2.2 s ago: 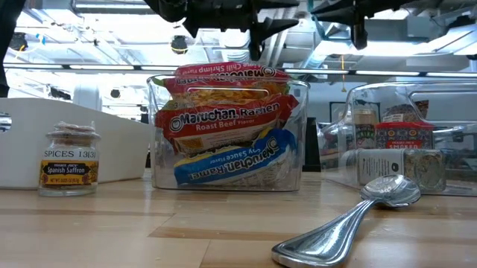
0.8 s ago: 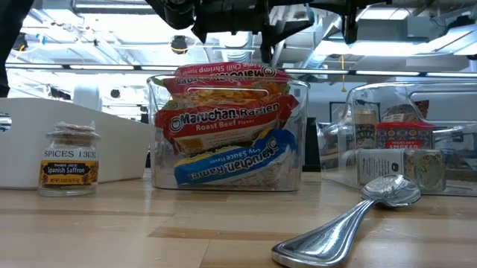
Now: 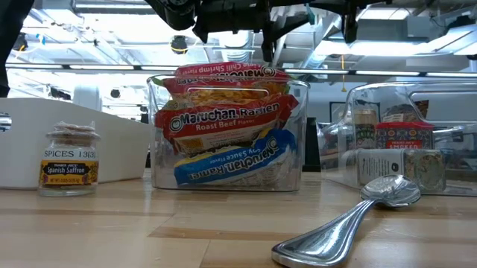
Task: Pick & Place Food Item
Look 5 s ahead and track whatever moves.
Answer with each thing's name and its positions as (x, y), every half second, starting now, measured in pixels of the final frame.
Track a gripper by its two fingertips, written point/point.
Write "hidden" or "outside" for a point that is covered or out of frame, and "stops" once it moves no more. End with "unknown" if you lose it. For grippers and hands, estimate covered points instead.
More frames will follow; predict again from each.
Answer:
teal plastic spoon: (310, 13) (310, 13) (310, 14) (310, 15) (310, 14) (295, 6) hidden (191, 19) (121, 48) (88, 93) (69, 119)
robot's left gripper: (313, 13)/outside (313, 10)/(313, 0) (313, 10)/(313, 3) (313, 10)/(313, 5) (313, 10)/(313, 5) (298, 6)/(298, 0) outside (177, 30)/(180, 26) (98, 57)/(101, 55) (55, 116)/(58, 115) (27, 144)/(30, 142)
robot's right gripper: (306, 0)/(306, 2) outside/(306, 2) outside/(306, 3) outside/(307, 4) outside/(308, 8) outside outside/(323, 1) (322, 9)/(322, 9) (312, 25)/(312, 25) (304, 40)/(304, 40) (301, 47)/(302, 47)

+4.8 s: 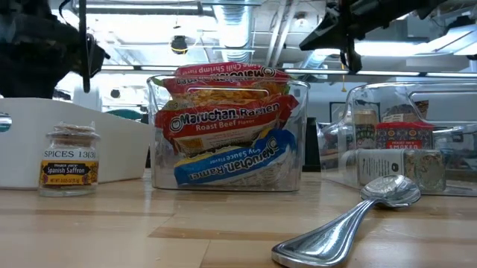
robot's left gripper: (39, 135)/(42, 133) (10, 158)/(13, 156) (11, 158)/(14, 156) (14, 158)/(18, 155) (24, 139)/(28, 134) (111, 37)/(112, 31) outside outside outside outside outside

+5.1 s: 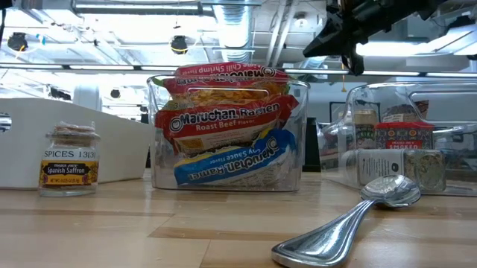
robot's right gripper: (305, 54)/(305, 54) outside outside outside (366, 32)/(366, 32) (365, 60)/(365, 60) (365, 63)/(365, 63) stops

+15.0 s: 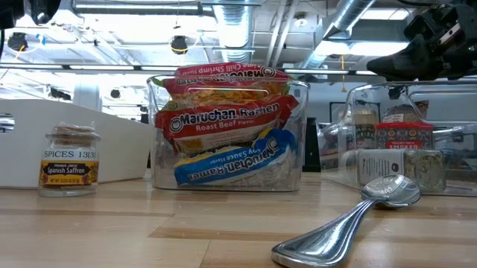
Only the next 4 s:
teal plastic spoon: hidden (94, 12) (87, 54) (81, 97) hidden hidden hidden hidden hidden
robot's left gripper: outside (102, 22)/(102, 21) (98, 70)/(98, 69) (85, 104)/(85, 103) (75, 129)/(75, 128) (68, 143)/(68, 143) (67, 152)/(68, 152) (68, 156)/(69, 155) (65, 158)/(68, 154)

